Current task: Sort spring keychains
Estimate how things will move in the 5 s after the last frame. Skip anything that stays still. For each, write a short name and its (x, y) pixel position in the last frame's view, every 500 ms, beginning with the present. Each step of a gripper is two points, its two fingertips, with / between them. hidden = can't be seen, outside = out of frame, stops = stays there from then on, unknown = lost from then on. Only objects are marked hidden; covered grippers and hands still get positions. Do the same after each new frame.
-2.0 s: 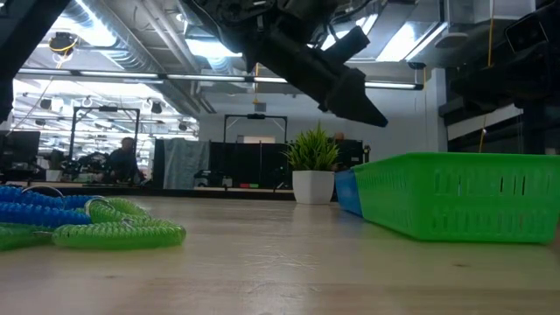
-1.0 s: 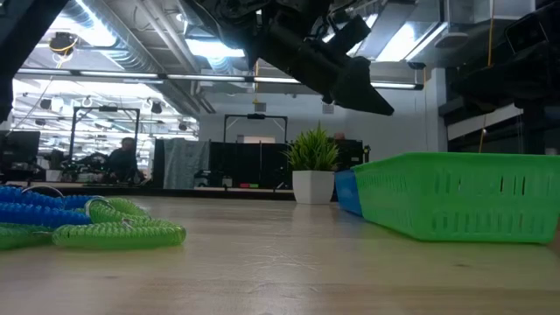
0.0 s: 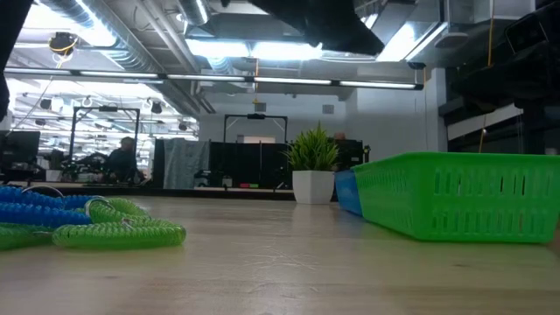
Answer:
blue spring keychain: (33, 215) (33, 215) (33, 215) (33, 215) (33, 215) (33, 215) (33, 215) (33, 215) (33, 215) (31, 214) (17, 214)
left gripper: (382, 50)/(370, 53) (356, 27)/(343, 32) (329, 38)/(325, 47) (230, 68)/(238, 59) outside outside outside outside (20, 180)/(10, 176) (4, 210)/(15, 202) (2, 200)/(9, 195)

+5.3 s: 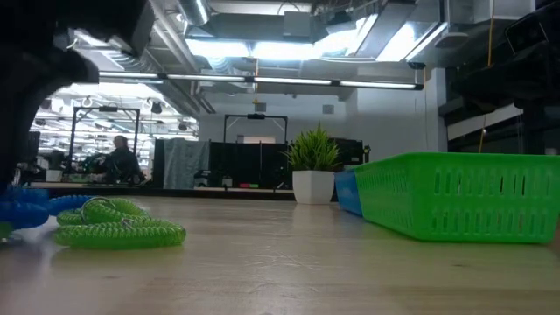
blue spring keychain: (15, 196) (52, 126) (89, 57) (127, 2) (172, 10) (219, 16) (260, 33) (300, 57) (345, 68) (370, 66) (374, 75)
left gripper: (1, 194)/(6, 191) outside outside outside outside outside outside (297, 42)/(294, 43) (342, 54)/(339, 54) (366, 54)/(364, 54) (370, 63)/(368, 63)

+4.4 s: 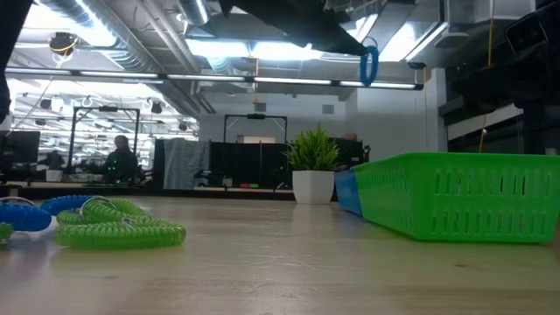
blue spring keychain: (369, 65) (373, 73) (377, 82) (380, 99) (383, 140) hidden hidden hidden hidden hidden hidden
left gripper: (366, 53)/(363, 53) (369, 61)/(367, 61) (373, 69)/(371, 69) (377, 86)/(375, 86) (381, 128)/(378, 128) (379, 129)/(373, 128) (376, 130)/(368, 129) (374, 124)/(363, 124) (371, 90)/(361, 95) (369, 57)/(358, 66) (319, 42)/(311, 50)

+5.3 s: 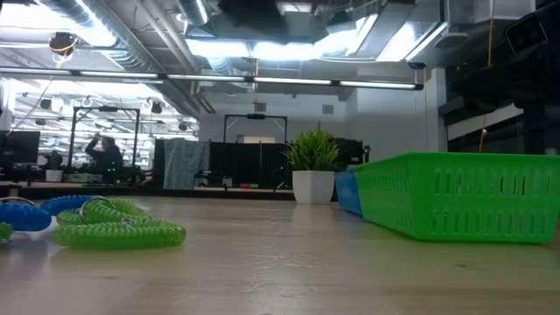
blue spring keychain: (74, 206) (74, 206) (74, 206) (74, 206) (74, 206) (76, 206) (83, 202) (92, 196) (110, 179) (139, 147) (169, 115)
left gripper: (282, 37)/(277, 43) (177, 88)/(162, 85) (115, 136)/(94, 132) (80, 182)/(56, 181) (70, 202)/(59, 198) (70, 211)/(65, 207) (73, 208)/(70, 204) (78, 198)/(75, 194) (95, 179)/(92, 175) (128, 145)/(125, 142) (161, 111)/(158, 110)

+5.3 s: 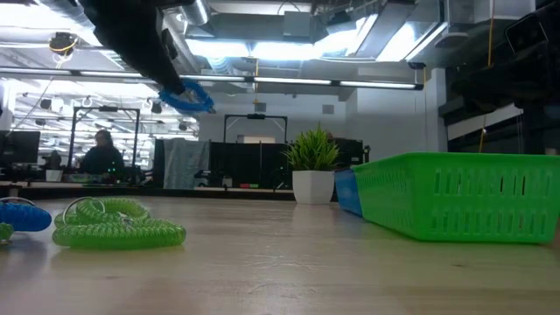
blue spring keychain: (186, 95) (210, 94) (226, 91) (232, 98) (243, 101) (250, 88) (256, 76) (262, 74) (292, 71) (320, 82) (334, 68)
left gripper: (181, 91)/(178, 90) (208, 91)/(205, 91) (222, 88)/(219, 88) (229, 95)/(226, 95) (241, 97)/(238, 97) (248, 85)/(244, 85) (255, 73)/(251, 73) (260, 71)/(257, 71) (290, 67)/(287, 67) (320, 79)/(316, 79) (334, 65)/(331, 66)

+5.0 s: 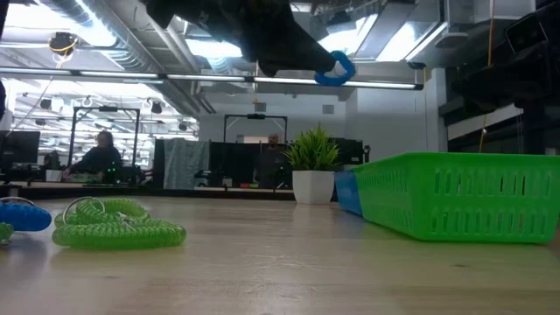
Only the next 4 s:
blue spring keychain: (334, 68) (332, 76) (329, 83) (330, 83) (333, 76) (343, 61) (353, 61) (360, 71) (364, 84)
left gripper: (334, 65)/(331, 66) (332, 73)/(329, 73) (330, 81)/(327, 81) (331, 80)/(328, 80) (334, 73)/(332, 73) (344, 58)/(342, 59) (354, 58)/(352, 59) (361, 68)/(359, 69) (366, 80)/(363, 80)

